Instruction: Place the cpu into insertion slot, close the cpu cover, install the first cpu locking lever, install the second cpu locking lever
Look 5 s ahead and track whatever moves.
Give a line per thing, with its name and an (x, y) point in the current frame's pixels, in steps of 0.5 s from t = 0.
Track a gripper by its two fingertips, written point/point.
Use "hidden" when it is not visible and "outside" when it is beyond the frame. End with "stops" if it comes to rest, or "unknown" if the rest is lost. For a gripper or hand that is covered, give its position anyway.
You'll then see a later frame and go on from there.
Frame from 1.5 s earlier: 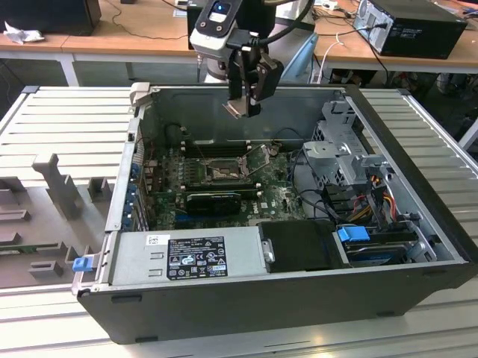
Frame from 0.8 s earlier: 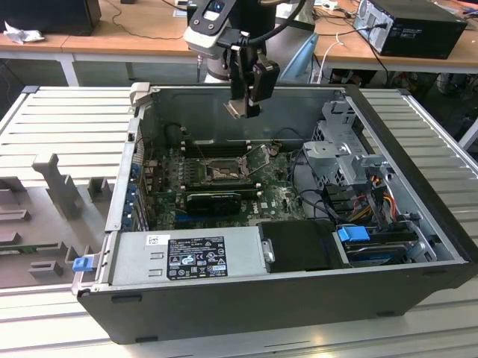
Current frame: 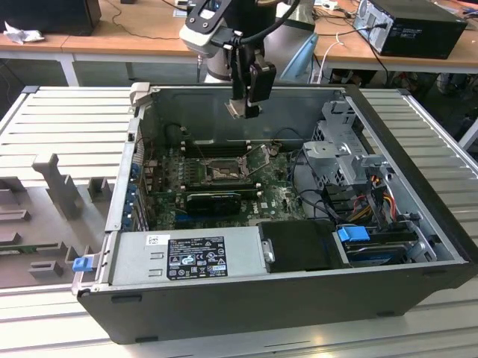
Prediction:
silver cpu chip: (243, 108) (244, 108) (244, 108) (244, 109) (244, 112) (244, 115) (244, 117) (243, 119) (243, 121) stops
gripper: (250, 117)/(240, 102) (249, 118)/(241, 102) (249, 118)/(242, 102) (248, 119)/(243, 103) (247, 122)/(242, 106) (247, 125)/(242, 109) (247, 127)/(242, 111) (247, 129)/(242, 113) (247, 130)/(242, 115) stops

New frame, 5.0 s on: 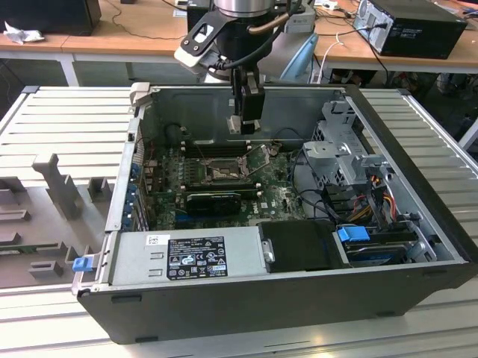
silver cpu chip: (243, 124) (243, 126) (243, 129) (243, 131) (242, 134) (242, 137) (241, 139) (241, 142) (241, 144) (240, 146) (240, 148)
gripper: (246, 134)/(241, 118) (246, 136)/(241, 120) (246, 138)/(241, 122) (245, 141)/(241, 125) (245, 143)/(240, 127) (245, 146)/(240, 130) (244, 148)/(240, 132) (244, 152)/(239, 136) (243, 155)/(239, 139) stops

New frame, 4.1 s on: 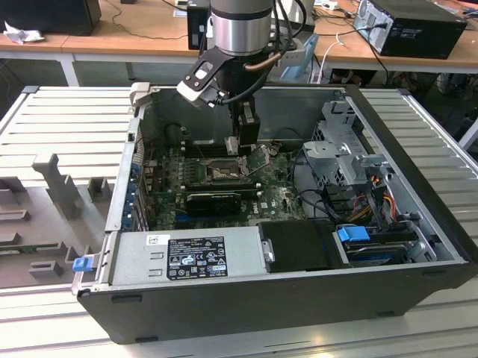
silver cpu chip: (240, 145) (240, 146) (239, 148) (239, 150) (238, 152) (237, 154) (237, 156) (237, 158) (236, 161) (236, 163) (236, 165)
gripper: (243, 155)/(239, 139) (242, 157)/(238, 141) (242, 158)/(238, 142) (241, 160)/(237, 144) (241, 161)/(237, 145) (239, 165)/(236, 149) (239, 166)/(236, 150) (238, 168)/(236, 152) (238, 171)/(235, 155) stops

